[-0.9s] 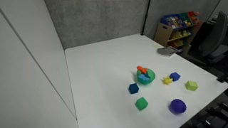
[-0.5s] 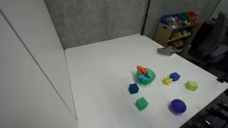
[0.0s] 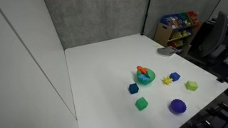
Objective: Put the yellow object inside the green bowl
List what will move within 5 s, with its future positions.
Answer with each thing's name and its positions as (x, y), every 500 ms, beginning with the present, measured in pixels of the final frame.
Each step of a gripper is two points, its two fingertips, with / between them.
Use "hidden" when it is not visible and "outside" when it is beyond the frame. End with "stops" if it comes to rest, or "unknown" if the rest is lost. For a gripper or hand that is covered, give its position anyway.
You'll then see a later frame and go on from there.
gripper: (219, 64)/(218, 73) (194, 53)/(183, 61) (174, 52)/(161, 60) (165, 54)/(153, 60) (167, 56)/(156, 61) (173, 63)/(163, 66) (177, 68)/(166, 71) (176, 69)/(166, 72) (174, 74)/(164, 76) (174, 78)/(164, 79) (169, 78)/(166, 78)

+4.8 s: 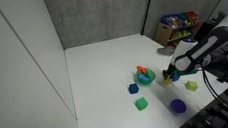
yellow star-shaped toy: (167, 81) (166, 78) (165, 75) (157, 71) (151, 70) (149, 73) (146, 77) stops
gripper: (171, 78)/(165, 79) (168, 77)/(166, 77) (166, 72)/(165, 72) (160, 65)/(159, 66) (151, 67)/(150, 67) (149, 71)/(148, 71) (149, 71)/(146, 72) (153, 65)/(144, 68) (165, 55)/(154, 59) (191, 48)/(180, 52) (220, 41)/(208, 44)

